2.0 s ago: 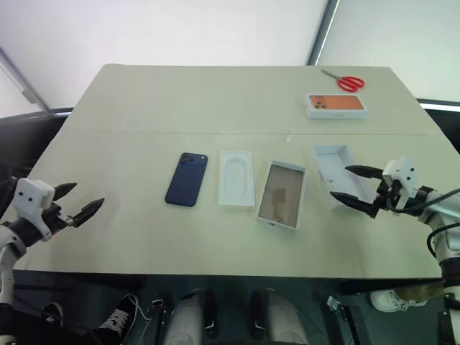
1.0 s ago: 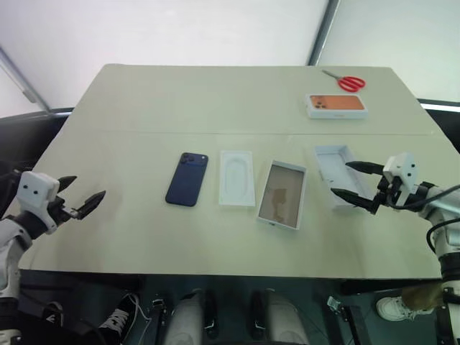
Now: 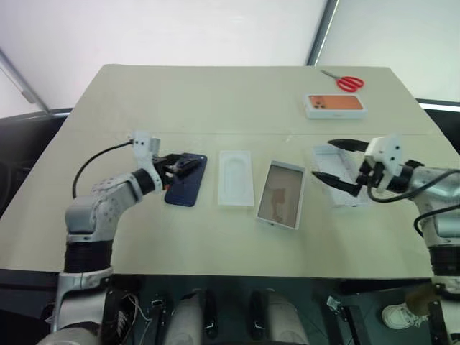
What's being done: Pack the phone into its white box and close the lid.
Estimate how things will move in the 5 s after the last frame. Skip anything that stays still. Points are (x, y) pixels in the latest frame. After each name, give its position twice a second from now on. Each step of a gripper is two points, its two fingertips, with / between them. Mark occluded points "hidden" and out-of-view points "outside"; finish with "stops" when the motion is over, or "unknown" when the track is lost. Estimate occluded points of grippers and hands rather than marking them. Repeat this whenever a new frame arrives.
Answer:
white insert tray: (236, 178) (239, 178) (242, 178) (247, 181) (246, 182) (247, 182) (249, 182) (259, 183) (247, 173) (241, 155) (241, 150)
white box base with brown interior: (282, 195) (284, 195) (286, 196) (285, 196) (283, 196) (284, 196) (286, 197) (293, 200) (292, 198) (295, 200) (282, 188)
left gripper: (183, 155)/(201, 161) (228, 173)/(233, 172) (241, 167)/(244, 164) (238, 173)/(240, 170) (232, 173)/(234, 170) (233, 172)/(236, 169) (238, 172)/(241, 169) (247, 175)/(249, 172) (235, 165)/(238, 162) (227, 149)/(229, 147) (229, 144)/(231, 142)
right gripper: (327, 142)/(311, 172) (311, 145)/(296, 176) (303, 144)/(289, 175) (301, 144)/(288, 176) (299, 146)/(286, 177) (298, 146)/(285, 178) (297, 147)/(283, 178) (296, 145)/(282, 178) (293, 159)/(281, 189) (278, 214)/(277, 249) (277, 213)/(274, 218)

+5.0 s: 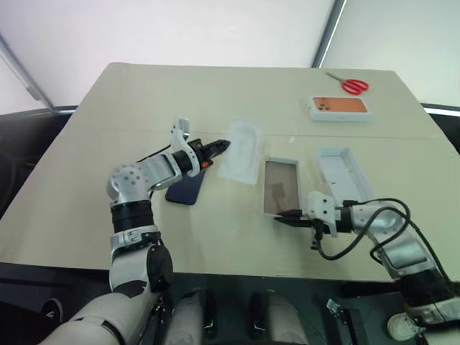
white insert tray: (241, 150) (236, 143) (242, 156) (248, 170) (249, 178) (248, 178) (246, 178) (241, 178) stops
white box base with brown interior: (282, 188) (253, 180) (253, 180) (252, 180) (250, 180) (248, 180) (246, 180) (241, 180) stops
left gripper: (229, 144)/(231, 142) (221, 139)/(224, 137) (231, 148)/(234, 145) (240, 157)/(245, 153) (233, 157)/(241, 154) (195, 146)/(216, 150) (187, 145)/(210, 150) (186, 143)/(209, 147) (185, 142)/(208, 145) (176, 150)/(191, 151) (165, 158)/(171, 157)
right gripper: (277, 213)/(274, 218) (249, 188)/(246, 213) (264, 178)/(259, 203) (280, 168)/(272, 192) (277, 158)/(269, 177) (250, 168)/(252, 170) (237, 169)/(239, 172) (233, 173)/(234, 175) (234, 177)/(236, 179) (227, 172)/(228, 174) (216, 162)/(217, 164)

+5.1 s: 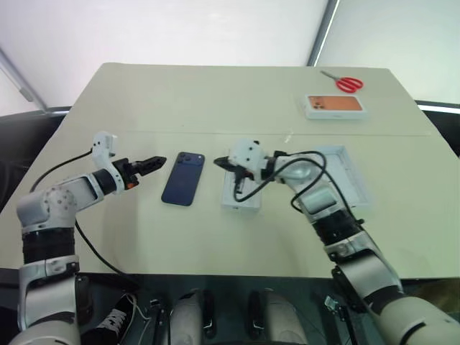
dark blue phone: (183, 179) (183, 179) (186, 179) (190, 179) (191, 177) (191, 176) (192, 173) (183, 170) (179, 170) (183, 170) (197, 146)
left gripper: (163, 160)/(167, 158) (175, 173)/(179, 169) (180, 174)/(186, 169) (184, 172)/(190, 168) (186, 176)/(192, 171) (189, 180)/(194, 175) (193, 179)/(198, 174) (183, 175)/(188, 170) (180, 173)/(185, 169) (183, 173)/(188, 169) (198, 152)/(203, 147)
right gripper: (213, 160)/(215, 162) (199, 172)/(200, 174) (200, 176)/(201, 178) (203, 175)/(204, 177) (203, 175)/(204, 177) (203, 175)/(205, 177) (203, 175)/(205, 177) (201, 139)/(193, 152) (232, 189)/(229, 208) (234, 197)/(233, 204) (241, 200)/(238, 208)

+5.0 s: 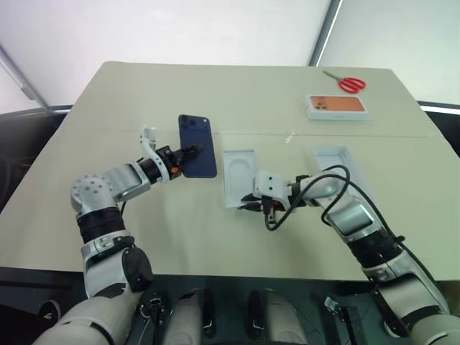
dark blue phone: (197, 146) (214, 149) (234, 159) (243, 178) (246, 180) (244, 183) (244, 183) (244, 183) (247, 183) (260, 182) (292, 181)
white box base with brown interior: (241, 180) (244, 184) (244, 184) (245, 185) (245, 185) (245, 185) (245, 185) (245, 185) (248, 185) (261, 184) (293, 183)
white box lid with blue phone picture: (344, 178) (342, 178) (342, 178) (343, 178) (343, 178) (343, 178) (343, 178) (343, 178) (344, 178) (349, 180) (353, 182)
left gripper: (198, 152)/(203, 147) (215, 154)/(220, 149) (235, 164)/(240, 160) (245, 172)/(253, 166) (244, 170)/(253, 164) (232, 170)/(236, 167) (207, 154)/(212, 151) (209, 170)/(214, 168) (217, 185)/(220, 183) (238, 188)/(241, 186) (270, 185)/(272, 184)
right gripper: (241, 200)/(238, 208) (246, 194)/(242, 212) (282, 157)/(272, 185) (283, 160)/(273, 186) (275, 157)/(264, 183) (266, 154)/(255, 179) (251, 154)/(241, 171) (249, 171)/(248, 173) (274, 173)/(275, 175) (278, 181)/(279, 184) (310, 180)/(310, 183)

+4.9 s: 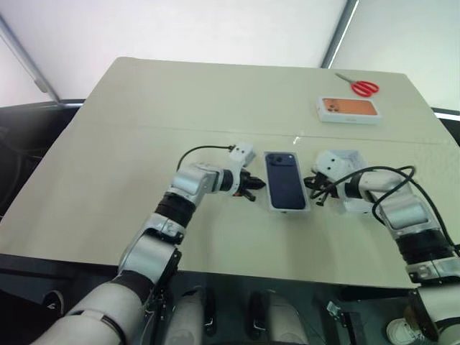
white box lid with blue phone picture: (352, 182) (353, 180) (352, 178) (354, 178) (351, 176) (353, 176) (348, 174) (322, 131) (270, 143) (257, 169) (263, 168)
left gripper: (264, 185)/(266, 184) (259, 177)/(262, 176) (246, 166)/(250, 166) (224, 142)/(235, 150) (211, 144)/(227, 165) (210, 157)/(222, 188) (209, 157)/(222, 189) (206, 153)/(220, 183) (205, 144)/(222, 170) (224, 155)/(233, 165) (250, 167)/(253, 169)
right gripper: (303, 180)/(304, 183) (314, 177)/(313, 180) (318, 172)/(316, 176) (331, 153)/(321, 164) (335, 165)/(318, 176) (326, 175)/(320, 180) (333, 182)/(330, 185) (310, 137)/(306, 139) (264, 148)/(261, 148) (254, 169)/(251, 167) (270, 160)/(267, 157)

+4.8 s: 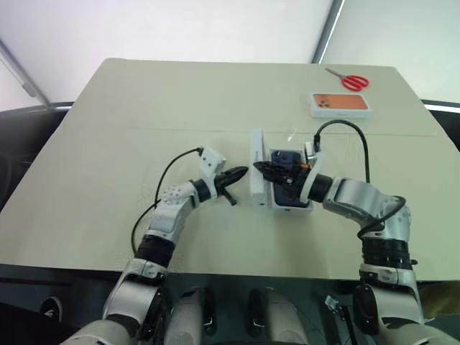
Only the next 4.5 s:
white box lid with blue phone picture: (258, 169) (269, 168) (285, 174) (293, 178) (295, 178) (297, 179) (299, 180) stops
left gripper: (246, 167)/(249, 169) (257, 167)/(260, 168) (272, 166)/(275, 167) (264, 170)/(267, 171) (260, 175)/(263, 176) (268, 176)/(271, 177) (273, 176)/(276, 177) (276, 166)/(279, 167) (285, 166)/(288, 167) (291, 181)/(294, 183)
right gripper: (256, 167)/(253, 164) (291, 150)/(288, 147) (315, 142)/(313, 143) (320, 148)/(319, 151) (316, 166)/(315, 168) (316, 169)/(315, 171) (316, 172)/(316, 174) (312, 168)/(311, 171) (308, 166)/(308, 168) (310, 180)/(309, 182)

